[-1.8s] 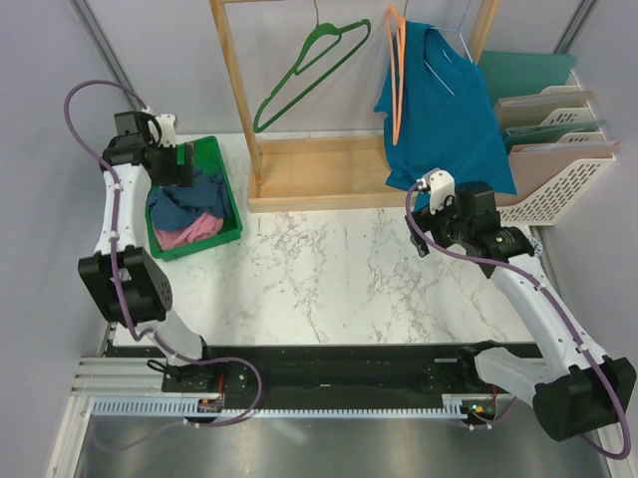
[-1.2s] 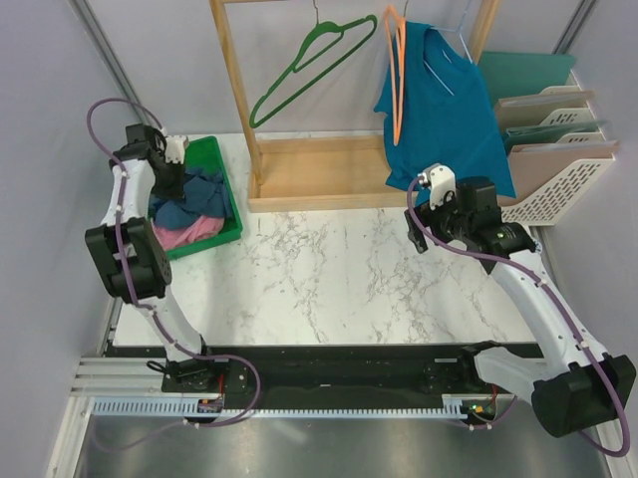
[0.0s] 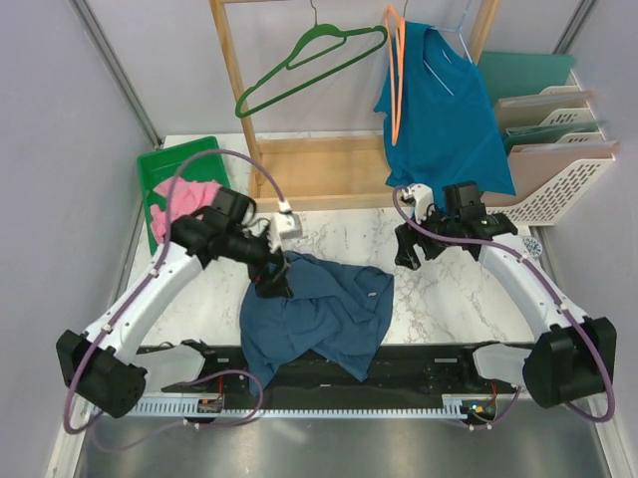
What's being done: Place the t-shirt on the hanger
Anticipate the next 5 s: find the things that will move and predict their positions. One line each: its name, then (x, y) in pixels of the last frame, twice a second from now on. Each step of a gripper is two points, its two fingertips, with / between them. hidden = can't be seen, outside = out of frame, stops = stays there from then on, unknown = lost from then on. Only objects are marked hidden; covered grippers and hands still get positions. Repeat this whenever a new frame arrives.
dark blue t-shirt: (315, 313) (315, 313) (315, 308) (315, 294) (315, 305) (315, 310) (315, 310) (319, 274) (328, 213) (328, 251) (329, 251)
robot's left gripper: (287, 265)/(293, 293) (337, 284)/(333, 314) (349, 302)/(349, 302) (301, 186)/(301, 186) (348, 317)/(347, 328) (332, 252)/(338, 278) (349, 237)/(355, 261) (350, 240)/(350, 240) (340, 245)/(342, 251) (277, 259)/(288, 281) (249, 254)/(265, 264)
robot's right gripper: (397, 260)/(417, 243) (397, 268)/(416, 254) (402, 264)/(421, 254) (398, 250)/(415, 241) (387, 254)/(405, 249) (388, 275)/(406, 273) (389, 274)/(406, 272) (392, 265)/(408, 264) (397, 250)/(412, 243) (404, 262)/(414, 242) (322, 262)/(329, 243)

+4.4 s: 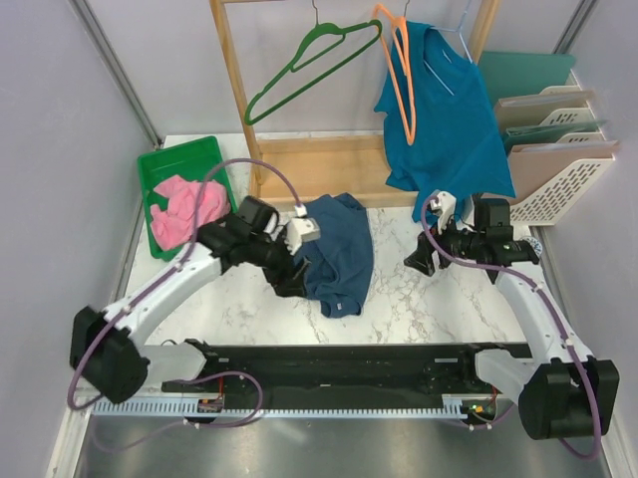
dark blue t-shirt: (328, 251) (328, 251) (336, 252) (346, 254) (354, 256) (348, 253) (342, 251) (341, 251) (340, 251) (338, 234) (338, 192)
robot's left gripper: (297, 273)/(307, 294) (251, 253)/(266, 264) (248, 252)/(264, 263) (277, 262)/(285, 283) (311, 285)/(305, 306) (289, 264)/(289, 264) (267, 272)/(268, 277) (289, 277)/(288, 297) (289, 276)/(288, 295) (286, 261)/(286, 261) (260, 134)/(260, 134)
robot's right gripper: (405, 261)/(419, 245) (346, 261)/(352, 239) (322, 255)/(328, 246) (392, 218)/(392, 218) (435, 262)/(435, 262) (443, 252)/(443, 252) (417, 277)/(426, 261) (407, 283)/(408, 256) (391, 291)/(389, 266) (396, 258)/(396, 258) (435, 106)/(435, 106)

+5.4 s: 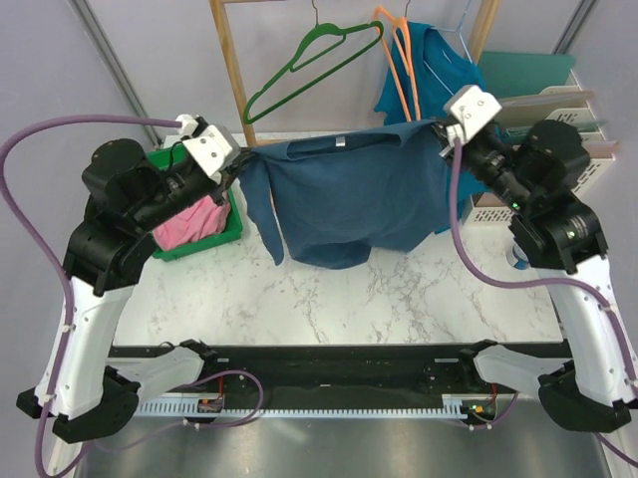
dark blue t-shirt: (347, 192) (340, 239) (336, 258) (338, 257) (338, 256) (334, 258) (327, 270) stops
robot's left gripper: (256, 149)/(256, 149) (273, 260)/(273, 260) (275, 276)/(278, 286) (288, 270)/(293, 294) (298, 284)/(298, 284) (286, 258)/(286, 259) (280, 266)/(282, 273) (282, 255)/(288, 279) (283, 263)/(283, 264) (279, 243)/(279, 243) (281, 258)/(281, 258)
robot's right gripper: (430, 118)/(430, 118) (403, 211)/(403, 211) (392, 242)/(392, 242) (380, 221)/(380, 221) (379, 218)/(379, 218) (403, 202)/(403, 202) (382, 227)/(382, 227) (377, 221)/(377, 221) (377, 218)/(377, 218) (385, 220)/(385, 220) (381, 252)/(394, 233)

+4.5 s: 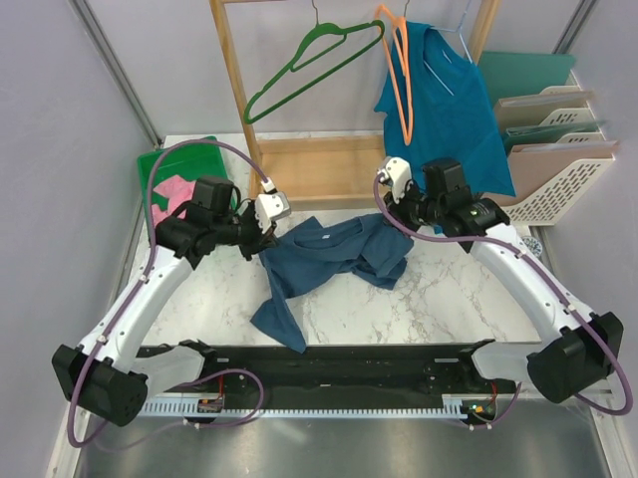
orange hanger: (401, 68) (401, 68) (401, 68) (402, 68) (405, 68) (413, 68) (425, 67) stops
robot's left gripper: (279, 243)/(279, 243) (281, 258)/(281, 258) stops
robot's right gripper: (385, 220)/(385, 220) (381, 252)/(394, 233) (398, 120)/(435, 100) (390, 82)/(424, 74) (413, 63)/(429, 61) (410, 57)/(426, 54) (439, 34)/(439, 34) (430, 58)/(468, 45) (445, 58)/(474, 51) (444, 61)/(467, 56) (450, 51)/(473, 46)

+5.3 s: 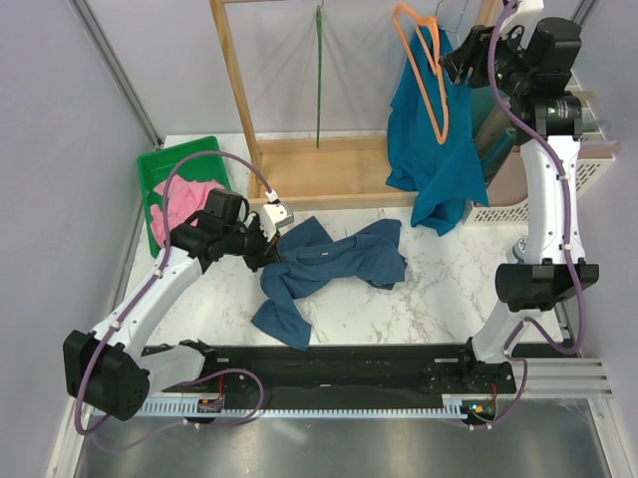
orange hanger: (427, 66) (427, 66) (428, 66) (419, 63) (427, 56) (423, 115) (419, 186) (407, 227) (393, 238) (389, 241) (388, 232)
robot's right gripper: (442, 58)/(463, 54) (425, 69)/(444, 65) (424, 75)/(438, 72) (429, 74)/(429, 74) (436, 60)/(436, 60) (439, 103)/(439, 103) (441, 198)/(441, 198) (436, 228)/(436, 228) (418, 233)/(418, 233) (415, 236)/(415, 236) (413, 228)/(413, 228)

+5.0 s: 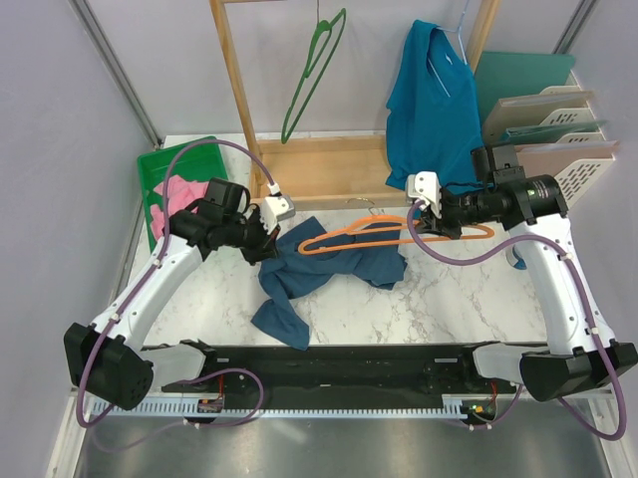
dark blue t-shirt: (324, 271) (324, 271) (324, 271) (324, 271) (324, 271) (321, 268) (311, 263) (310, 263) (307, 261) stops
orange hanger: (388, 232) (385, 231) (377, 232) (374, 234) (376, 238) (376, 233) (370, 226) (364, 237) (362, 234) stops
robot's left gripper: (279, 254)/(279, 254) (279, 252)/(279, 252) (281, 253)/(281, 253) (279, 254)/(279, 254) (281, 255)/(281, 255) (280, 239)/(280, 239) (281, 231)/(281, 231) (279, 234)/(279, 234) (270, 216)/(272, 221) (268, 211)/(276, 225) (262, 206)/(273, 220)
robot's right gripper: (413, 227)/(413, 227) (411, 227)/(411, 227) (403, 228)/(403, 228) (405, 231)/(405, 231) (400, 236)/(400, 236) (402, 224)/(402, 224) (404, 226)/(404, 226) (391, 241)/(391, 241) stops

